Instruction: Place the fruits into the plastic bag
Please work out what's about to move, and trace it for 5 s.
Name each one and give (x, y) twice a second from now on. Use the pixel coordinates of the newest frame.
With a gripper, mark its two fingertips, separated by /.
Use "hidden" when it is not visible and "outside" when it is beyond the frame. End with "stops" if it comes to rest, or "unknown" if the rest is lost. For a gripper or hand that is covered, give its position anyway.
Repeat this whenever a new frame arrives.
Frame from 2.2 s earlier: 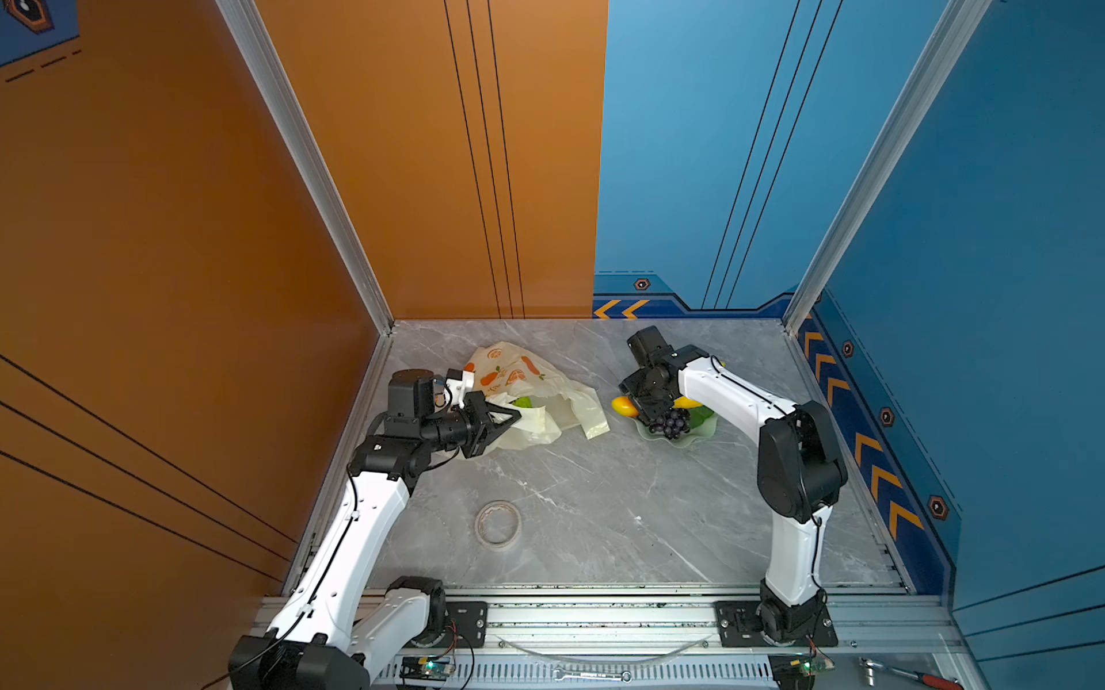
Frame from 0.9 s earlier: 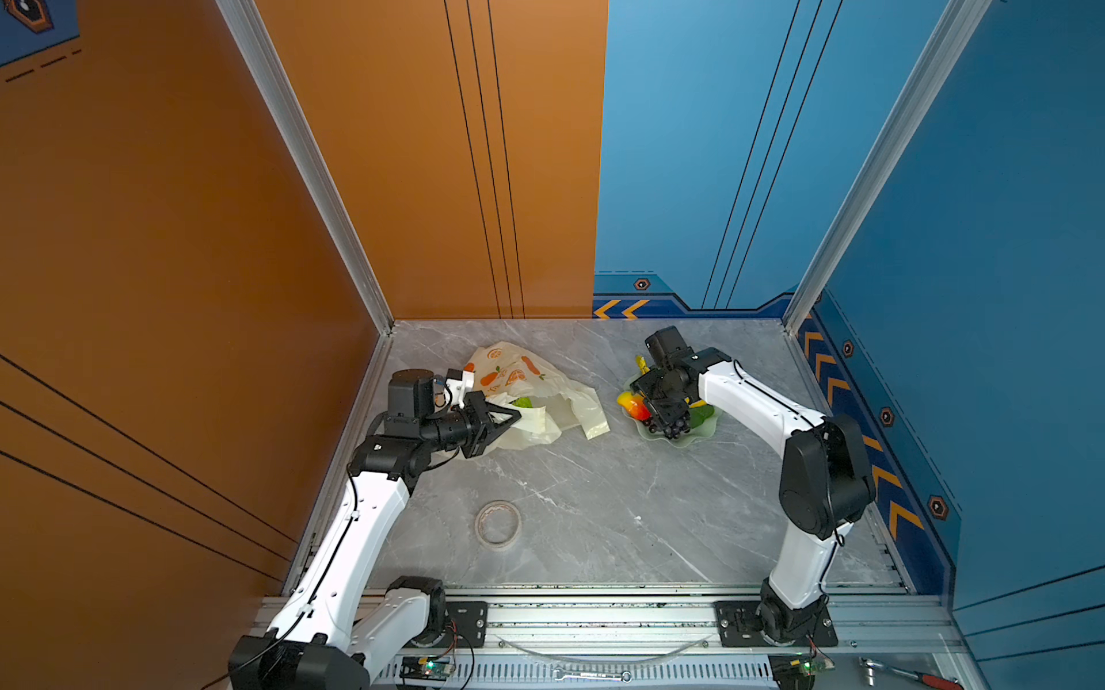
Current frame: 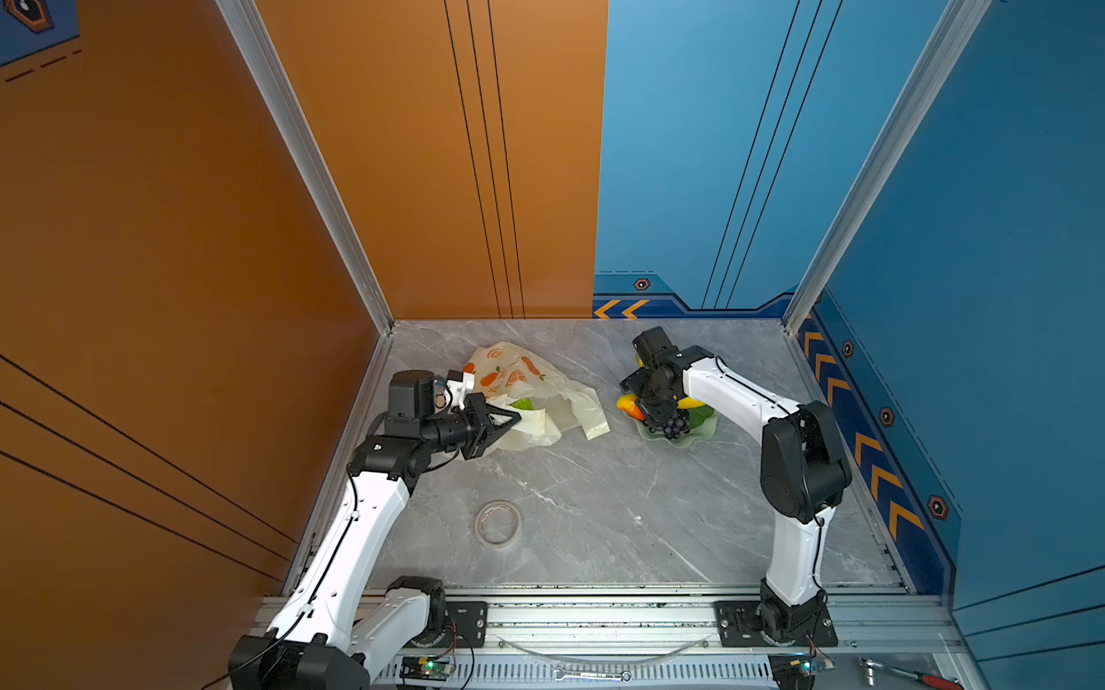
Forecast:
yellow-red mango: (632, 407) (632, 407) (635, 404) (615, 404) (570, 412) (537, 409) hidden hidden hidden hidden hidden
robot's right gripper: (626, 395)/(646, 421) (630, 398)/(646, 418) (633, 392)/(649, 413) (621, 387)/(637, 409) (559, 402)/(579, 422) (534, 404)/(553, 423) (521, 415)/(539, 433) (510, 413)/(529, 429) (504, 416)/(523, 431) (499, 411)/(531, 434) (498, 390)/(531, 413)

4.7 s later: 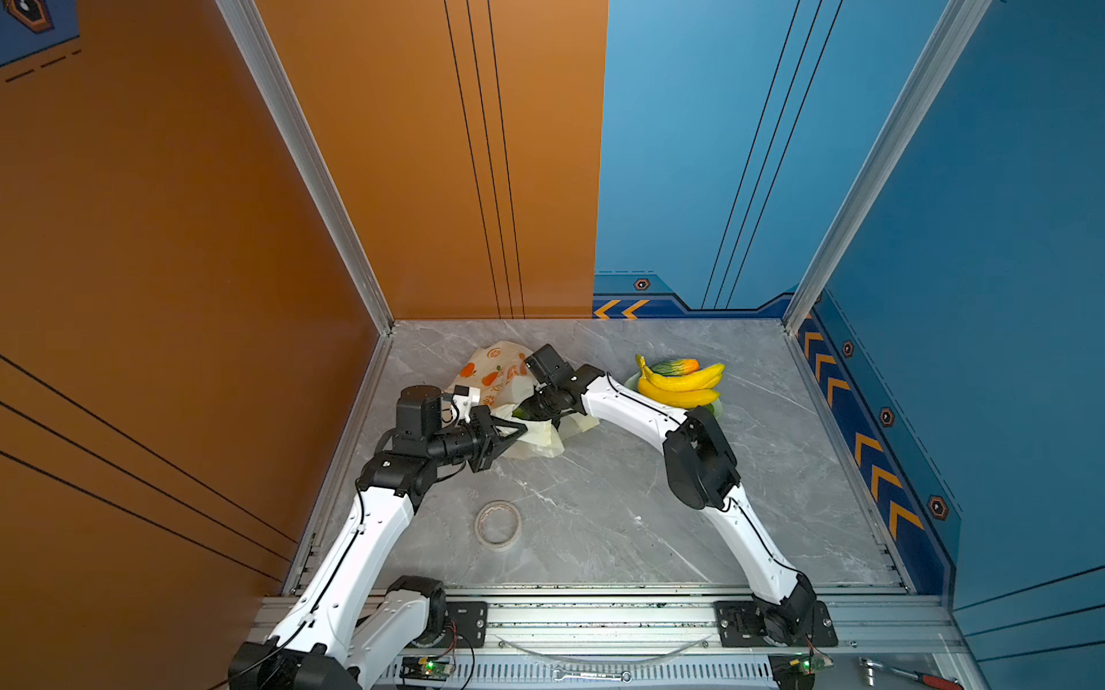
robot's right gripper: (499, 406)/(531, 429) (503, 395)/(538, 417) (549, 398)/(589, 414) (651, 372)/(692, 390) (661, 385)/(706, 390) (627, 373)/(654, 367) (634, 369)/(656, 364) (632, 368)/(650, 364) (640, 369)/(645, 367) (642, 368)/(643, 367) (652, 337)/(653, 337)

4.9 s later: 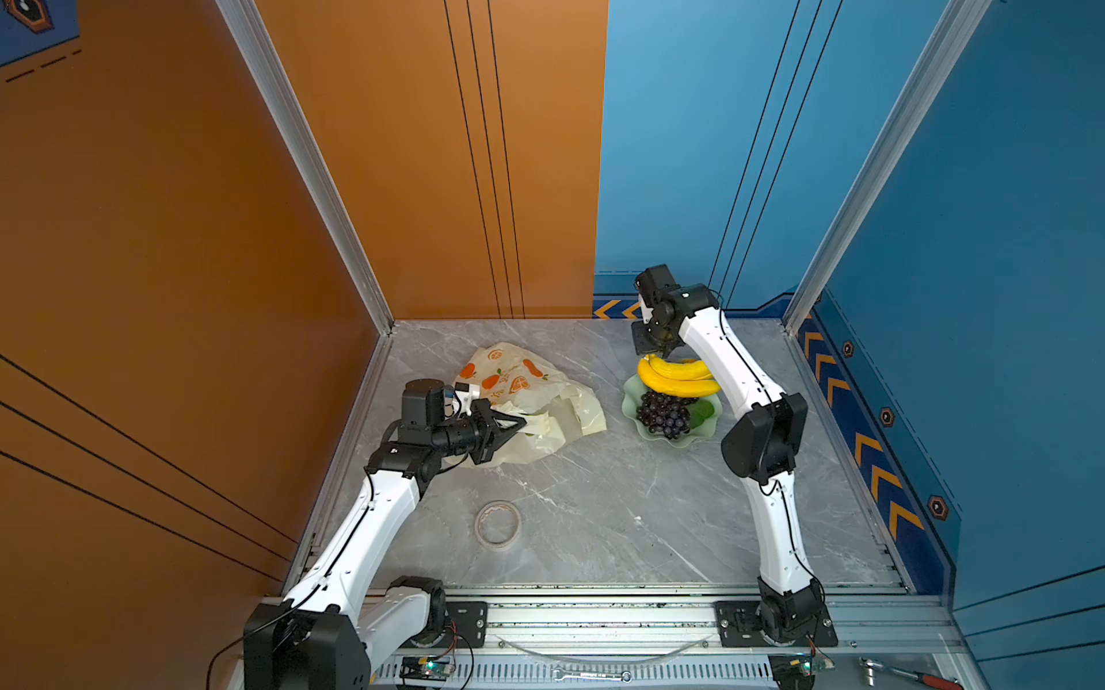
yellow banana bunch: (677, 376) (673, 376) (624, 419) (589, 451) (580, 453) (577, 446) (577, 447) (568, 443) hidden hidden hidden
robot's left gripper: (525, 422)/(525, 422) (527, 423)/(527, 423) (531, 421)/(531, 421) (531, 414)/(531, 414) (542, 430)/(542, 430) (551, 480)/(551, 480) (577, 487)/(577, 487) (583, 494)/(583, 494) (589, 474)/(589, 474) (583, 477)/(583, 477) (559, 451)/(559, 450)
robot's right gripper: (648, 346)/(649, 346) (640, 340)/(641, 340) (575, 386)/(576, 386) (548, 426)/(549, 426) (542, 412)/(543, 413) (558, 401)/(559, 402) (553, 403)/(554, 404) (564, 397)/(565, 398) (552, 386)/(552, 387) (553, 371)/(553, 372) (536, 381)/(538, 400)

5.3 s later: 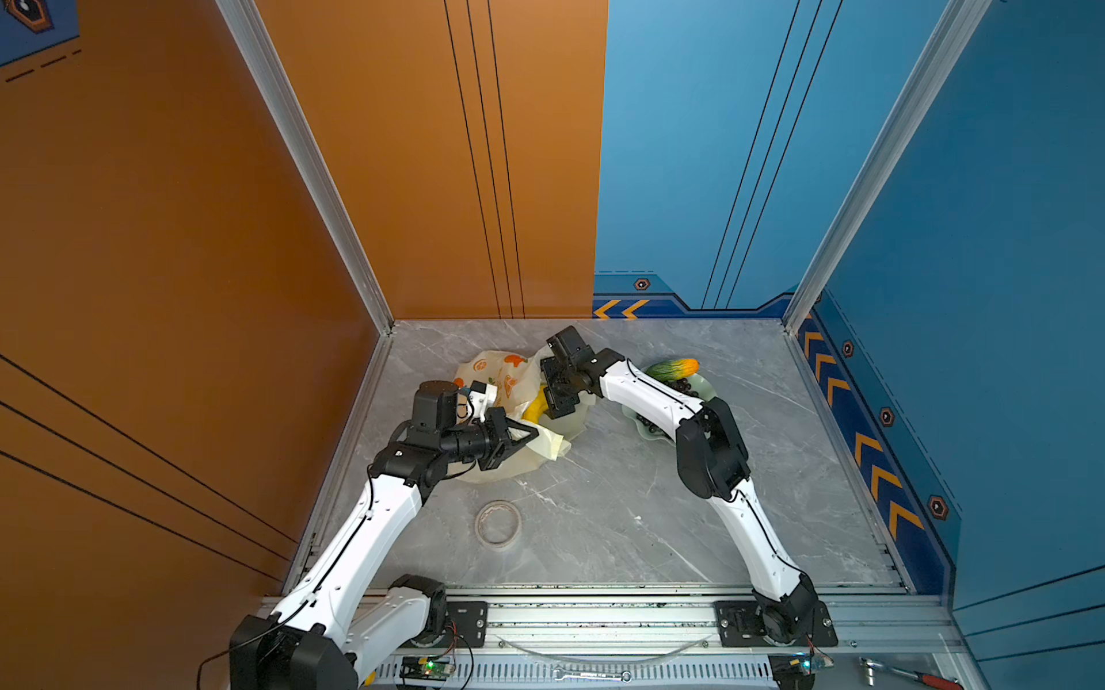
robot's left gripper: (538, 434)/(538, 434) (525, 439)/(526, 439) (525, 439)/(525, 439) (526, 443)/(526, 443) (528, 464)/(528, 464) stops
robot's right gripper: (534, 376)/(545, 411) (527, 376)/(551, 411) (533, 395)/(568, 421) (601, 367)/(640, 385) (618, 398)/(660, 401) (605, 408)/(644, 400) (648, 387)/(689, 392) (675, 369)/(715, 386) (665, 351)/(694, 377) (666, 354)/(691, 379) (673, 355)/(692, 375)

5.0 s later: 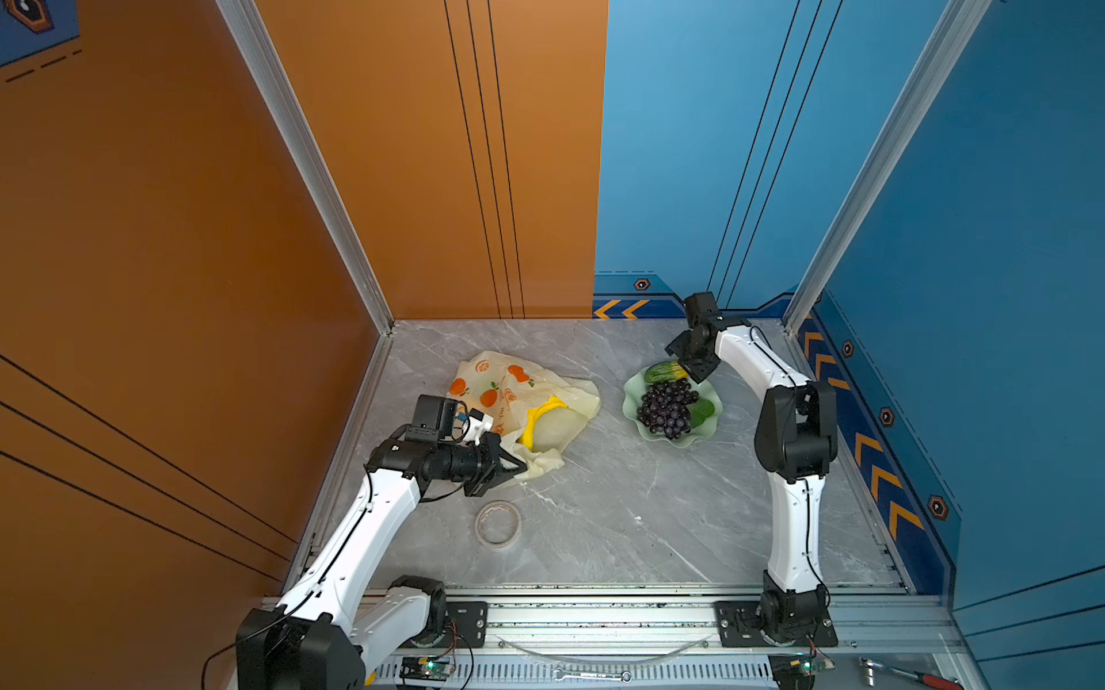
green-orange papaya: (668, 371) (667, 367) (667, 363) (649, 372) (623, 387) (582, 414) (549, 428) (529, 433) (523, 433) hidden hidden
robot's right gripper: (673, 355)/(692, 375) (676, 358)/(687, 370) (678, 353)/(687, 363) (671, 340)/(679, 350) (632, 366)/(642, 375) (588, 390)/(599, 398) (549, 410)/(560, 417) (523, 415)/(533, 423) (506, 408)/(514, 417) (505, 416)/(512, 425) (499, 425)/(506, 435)

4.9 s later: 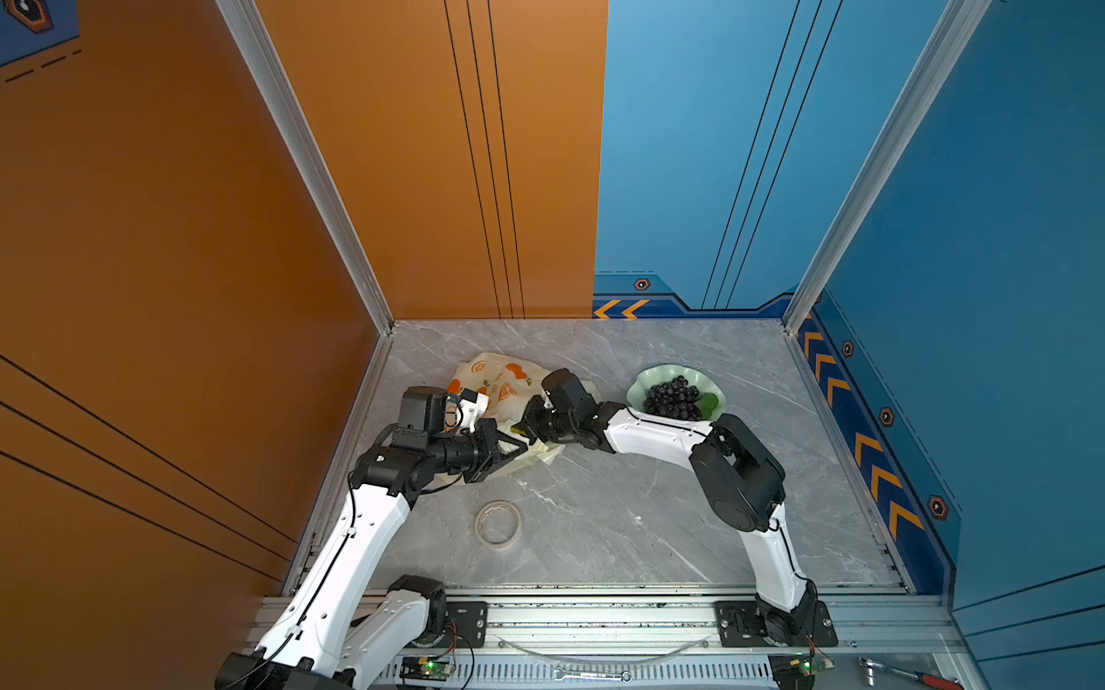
robot's right gripper: (504, 423)/(512, 433) (466, 434)/(478, 447) (464, 436)/(484, 455) (473, 432)/(494, 450) (515, 425)/(539, 439) (598, 396)/(635, 414) (681, 372)/(717, 394) (706, 395)/(730, 411) (693, 398)/(716, 412) (682, 400)/(705, 413) (674, 411)/(701, 428)

